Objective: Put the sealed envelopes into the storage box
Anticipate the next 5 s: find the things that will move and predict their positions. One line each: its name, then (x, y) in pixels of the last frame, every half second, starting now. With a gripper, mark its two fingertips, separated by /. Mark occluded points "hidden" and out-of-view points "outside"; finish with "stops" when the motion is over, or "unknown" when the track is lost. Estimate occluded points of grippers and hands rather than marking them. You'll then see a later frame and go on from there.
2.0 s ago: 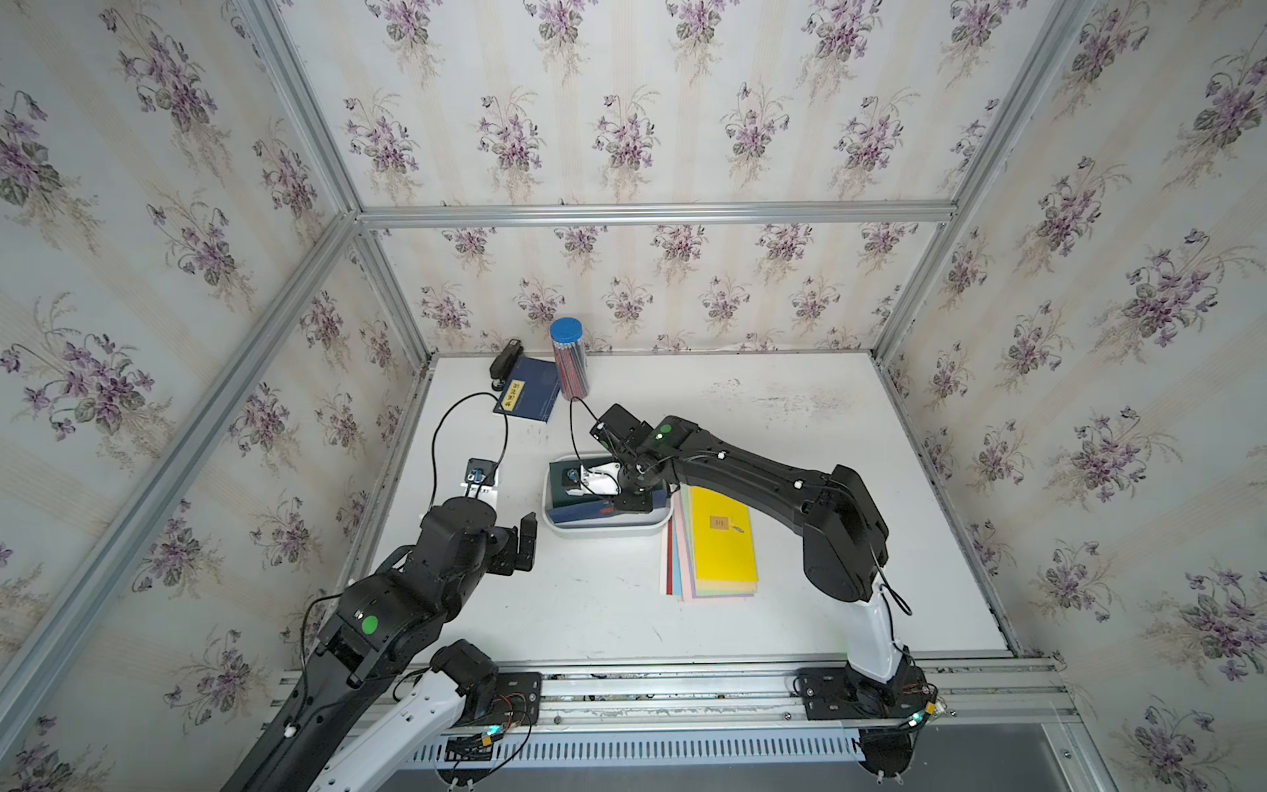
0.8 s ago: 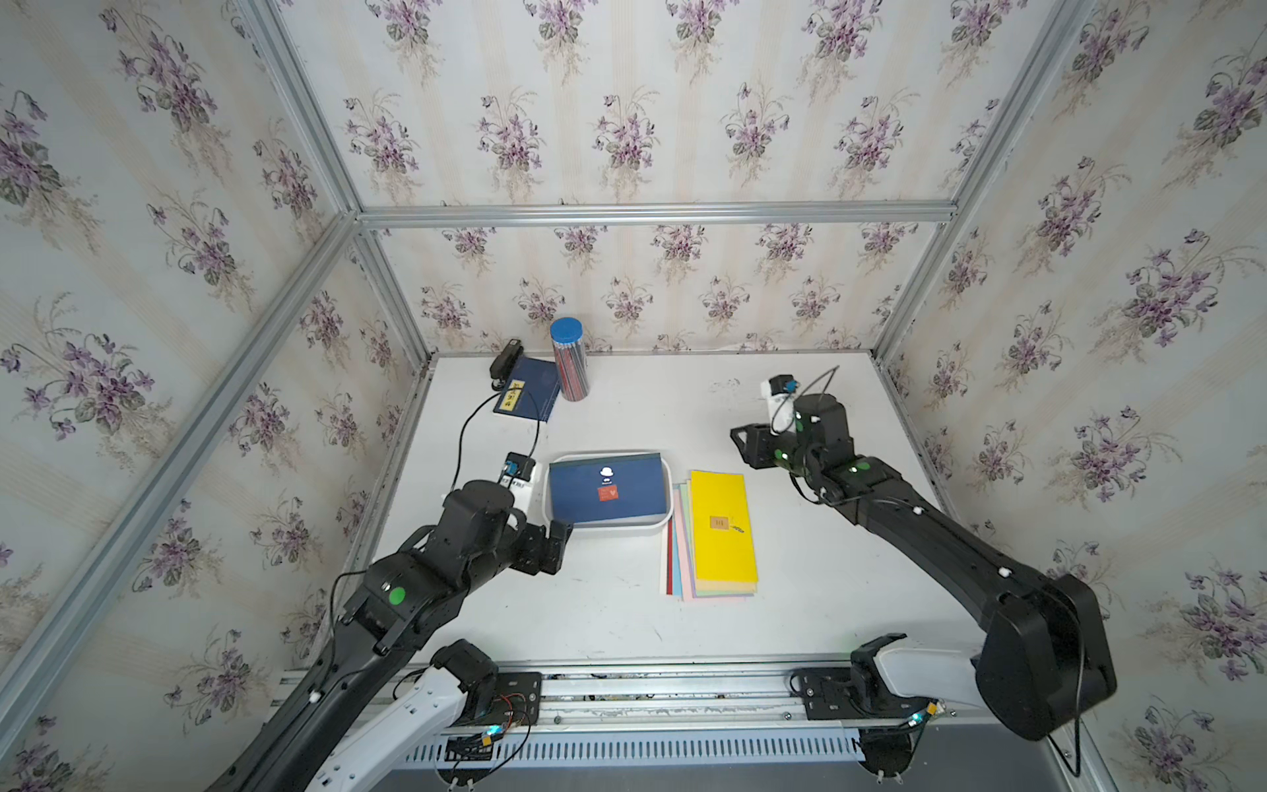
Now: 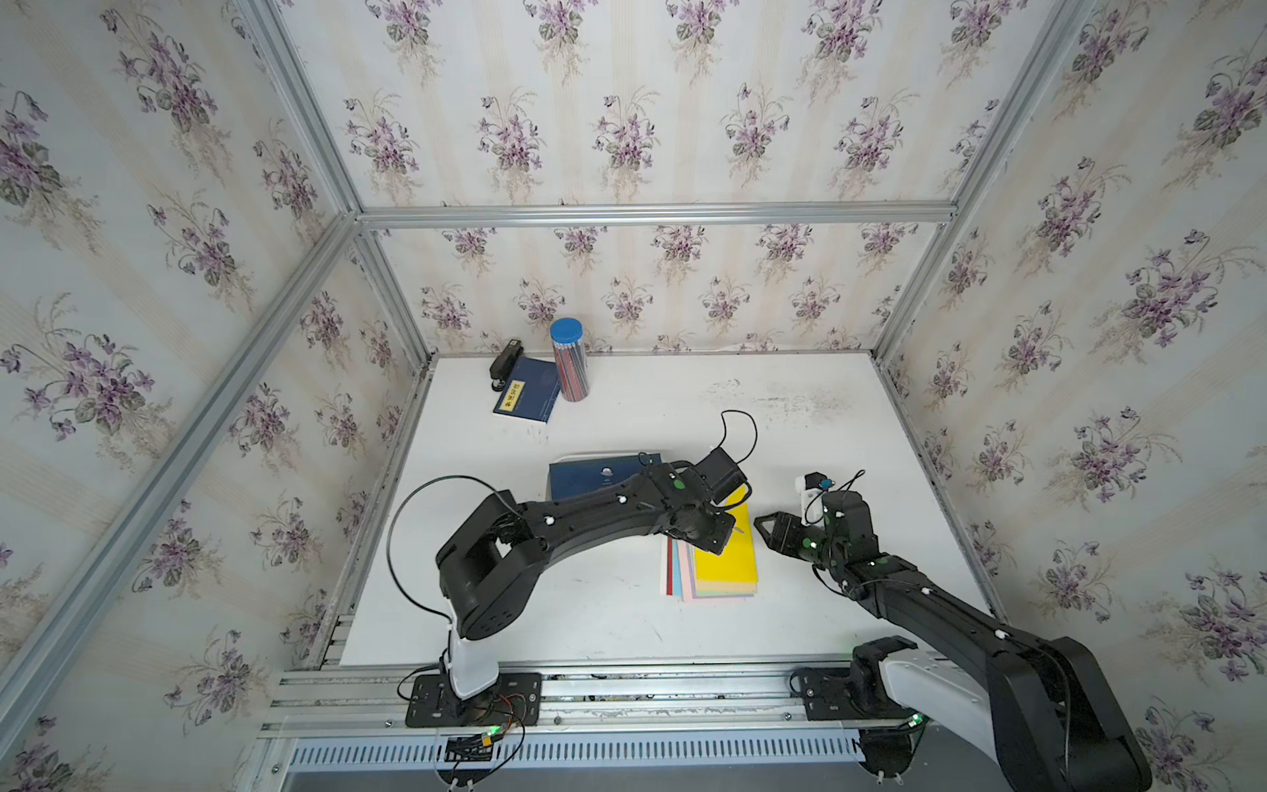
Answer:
yellow envelope: (721, 527) (721, 527) (721, 527) (723, 527) (724, 523) (723, 523) (719, 526) (717, 529) (718, 524) (722, 489) (673, 458)
robot's left gripper: (713, 536)/(716, 537) (703, 541)/(703, 541) (699, 547)/(699, 547) (702, 546)/(702, 546) (702, 546)/(703, 546) (703, 546)/(703, 546) (705, 546)/(705, 546) (707, 546)/(707, 547) (710, 541)/(711, 541) (660, 495)/(696, 511) (498, 505)/(550, 512)
robot's right gripper: (756, 521)/(774, 526) (751, 522)/(769, 528) (744, 522)/(757, 528) (742, 522)/(753, 526) (741, 515)/(749, 519) (740, 518)/(746, 521) (735, 519)/(741, 522) (734, 524)/(738, 526) (737, 522)/(738, 522) (751, 484)/(751, 484) (705, 441)/(706, 440)

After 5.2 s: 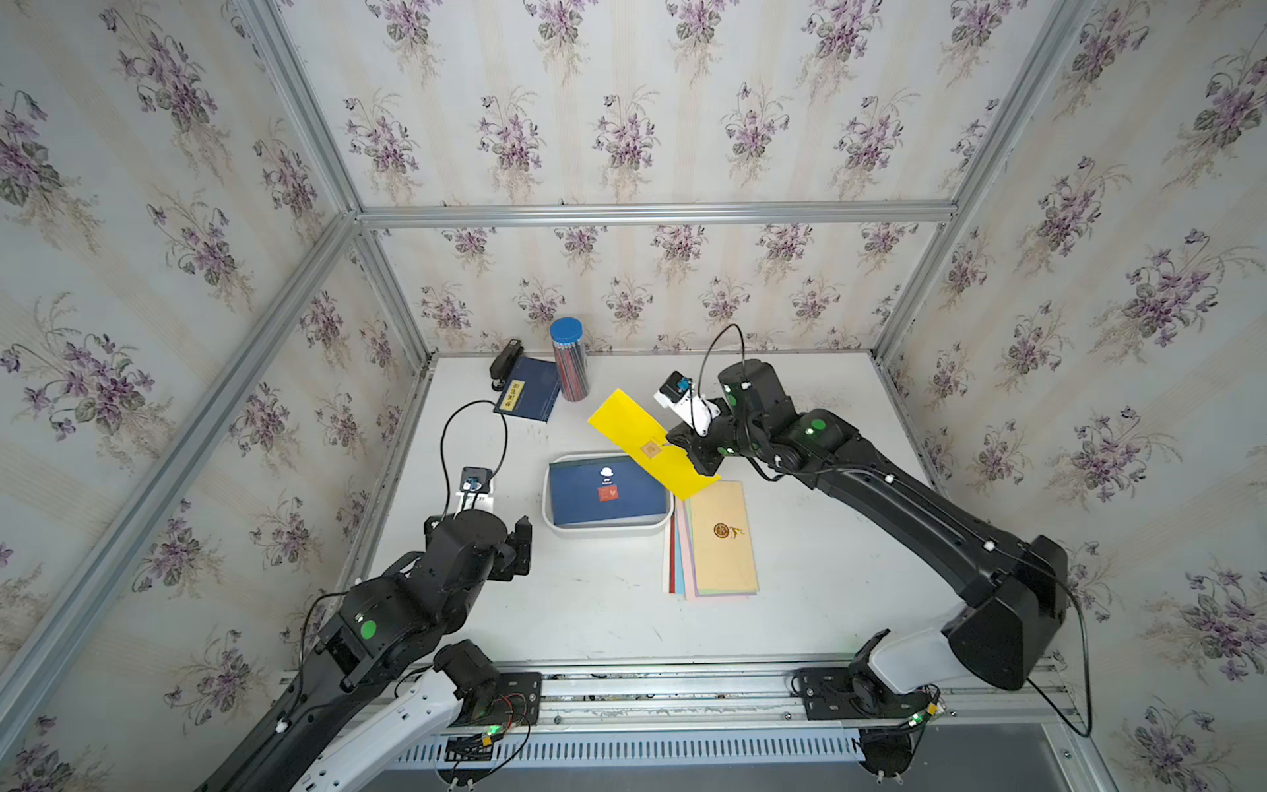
yellow envelope: (653, 445) (614, 470) (608, 487) stops
robot's left gripper: (469, 516)/(527, 521) (453, 515)/(515, 517) (452, 515)/(514, 516) (451, 514)/(514, 515) (450, 514)/(514, 515) (503, 512)/(552, 522) (675, 535)/(682, 539) (703, 543)/(703, 543) (697, 548)/(697, 549) stops
robot's right gripper: (669, 437)/(669, 436) (618, 459)/(619, 457) (613, 481)/(613, 480) (610, 491)/(609, 490) (613, 475)/(615, 460) (682, 453)/(699, 440) (760, 516)/(780, 518) (749, 525)/(766, 528) (742, 527)/(759, 530) (737, 532)/(753, 535) (734, 529)/(747, 531)

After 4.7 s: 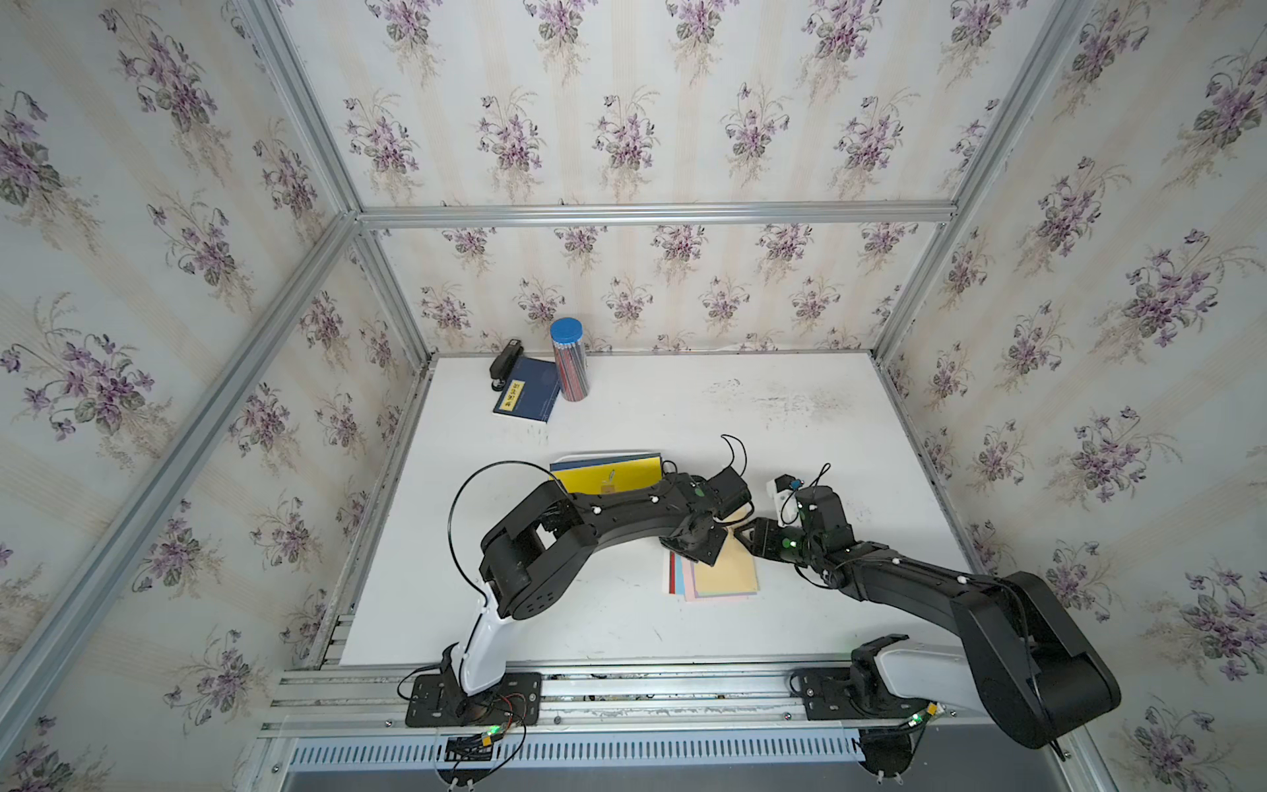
tan envelope: (721, 537) (721, 535) (721, 533) (721, 531) (725, 513) (656, 484) (614, 474) (611, 491) (608, 503) (608, 496) (608, 493)
robot's left gripper: (696, 551)/(697, 551) (696, 551)/(697, 551) (697, 551)/(697, 551) (697, 551)/(697, 551) (699, 516)/(724, 528) (545, 494)/(594, 504) (475, 518)/(536, 522) (473, 517)/(533, 520) (477, 517)/(538, 521) (479, 518)/(539, 522) (544, 521)/(581, 530)
robot's right gripper: (736, 532)/(750, 535) (734, 526)/(747, 529) (735, 525)/(746, 528) (734, 527)/(738, 528) (741, 503)/(742, 503) (701, 464)/(701, 463) (619, 460)/(619, 459) (616, 484)/(616, 482) (615, 494)/(615, 480) (620, 461)/(626, 440) (738, 487)/(758, 483)

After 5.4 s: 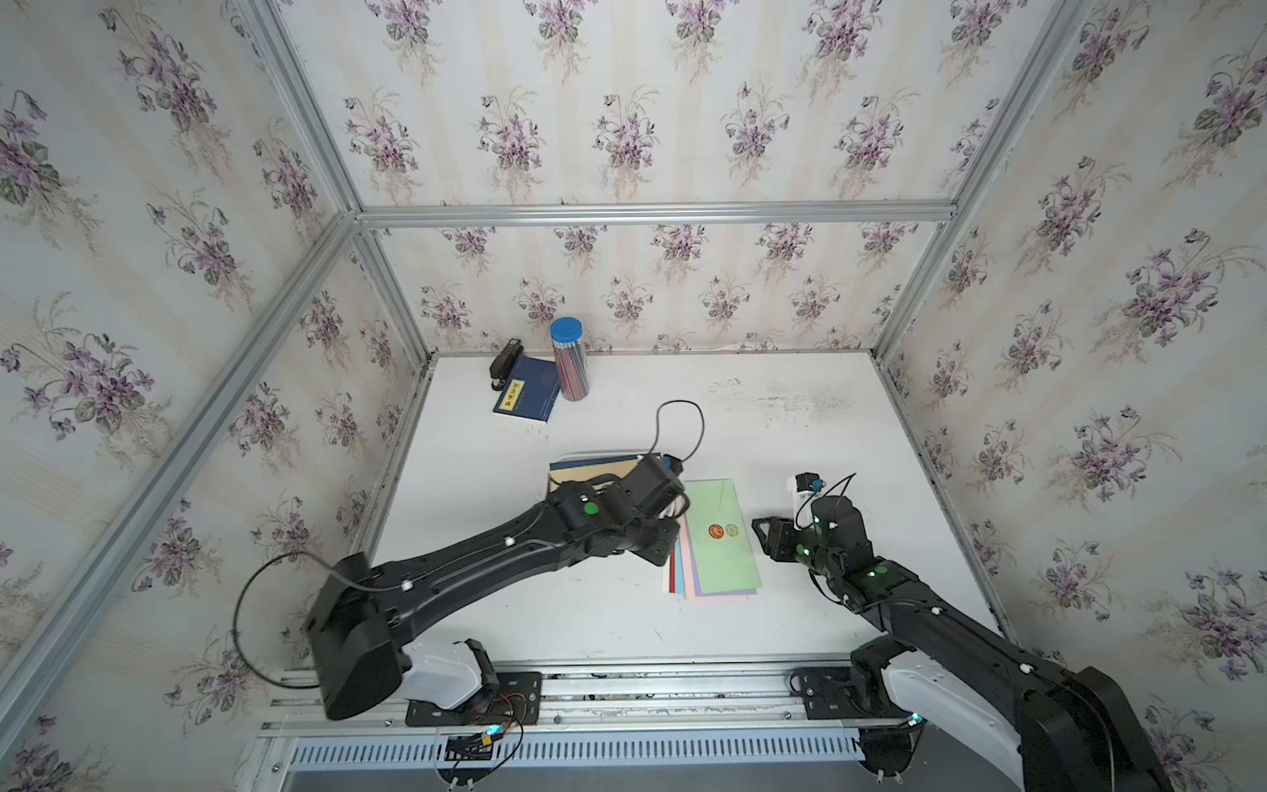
light green envelope: (721, 537) (721, 537) (721, 537) (721, 536) (721, 532) (721, 529) (701, 514) (654, 481) (614, 461) (606, 486) (607, 498)
robot's left gripper: (660, 533)/(668, 537) (702, 547)/(702, 548) (695, 556)/(696, 556) (695, 559)/(695, 559) (695, 559)/(696, 559) (695, 559)/(696, 559) (700, 550)/(703, 552) (589, 488)/(635, 503) (468, 512)/(531, 517) stops
robot's right gripper: (754, 523)/(773, 524) (751, 526)/(770, 528) (743, 531)/(762, 534) (736, 536)/(752, 539) (732, 527)/(745, 530) (729, 533)/(737, 535) (735, 520)/(736, 520) (738, 459)/(739, 458) (629, 462)/(629, 460) (623, 481)/(623, 479) (626, 489)/(626, 487)

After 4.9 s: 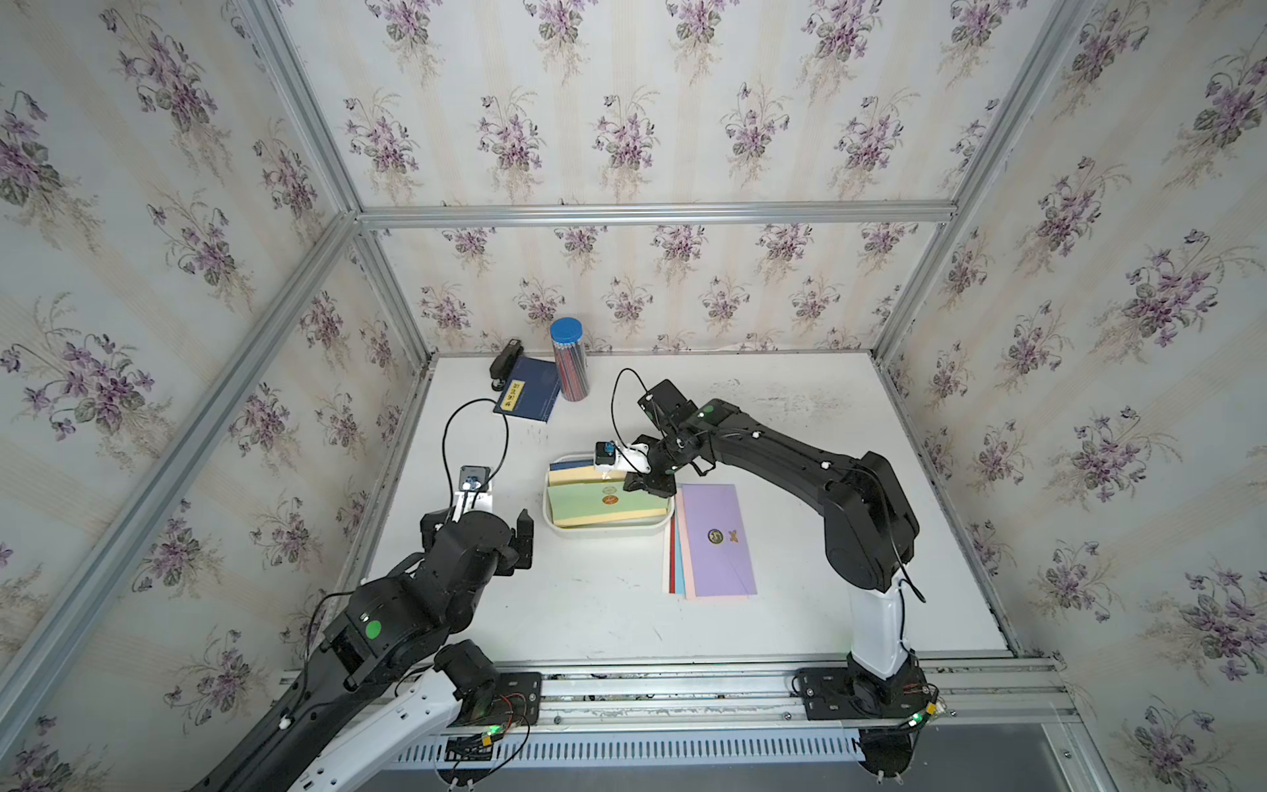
purple envelope: (717, 539) (717, 539) (717, 539) (717, 539) (717, 539) (717, 539) (717, 538) (719, 531) (719, 531) (721, 466) (652, 439)
robot's left gripper: (463, 510)/(526, 514) (465, 510)/(527, 515) (477, 511)/(538, 518) (613, 534)/(624, 539) (699, 551)/(699, 551) (691, 558)/(692, 559) (690, 559)/(691, 560) (691, 559)/(691, 559) (691, 559)/(692, 559) (667, 522)/(706, 542) (526, 512)/(574, 516)
robot's right gripper: (626, 488)/(626, 487) (624, 477)/(625, 462) (652, 464)/(661, 449) (745, 498)/(761, 496) (754, 529)/(771, 531) (748, 538)/(764, 541) (739, 540)/(753, 543) (729, 526)/(740, 528) (727, 537)/(732, 539) (740, 489)/(741, 489) (665, 445)/(666, 444)

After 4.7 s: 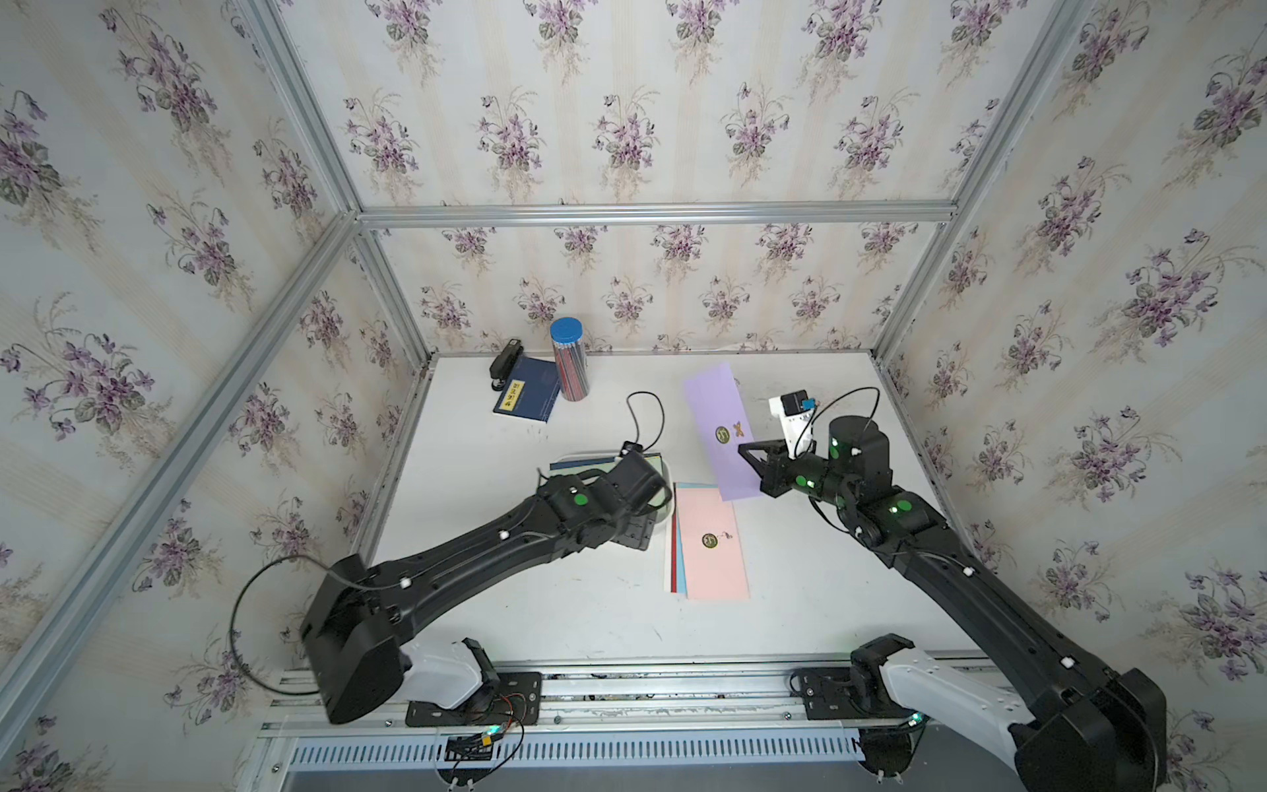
purple envelope: (723, 432) (606, 444) (607, 477) (608, 497) stops
robot's left gripper: (603, 510)/(645, 523) (498, 522)/(549, 522) (486, 526)/(540, 523) (486, 523)/(540, 521) (498, 524)/(550, 524) (606, 541)/(619, 547) (694, 549)/(695, 550) (685, 561)/(686, 561) stops
robot's right gripper: (738, 448)/(739, 448) (632, 450)/(632, 449) (624, 479)/(624, 478) (625, 485)/(625, 471) (648, 441)/(657, 425) (743, 504)/(761, 502) (754, 526)/(772, 527) (747, 536)/(764, 539) (736, 539)/(752, 544) (729, 541)/(744, 545) (725, 532)/(737, 537)

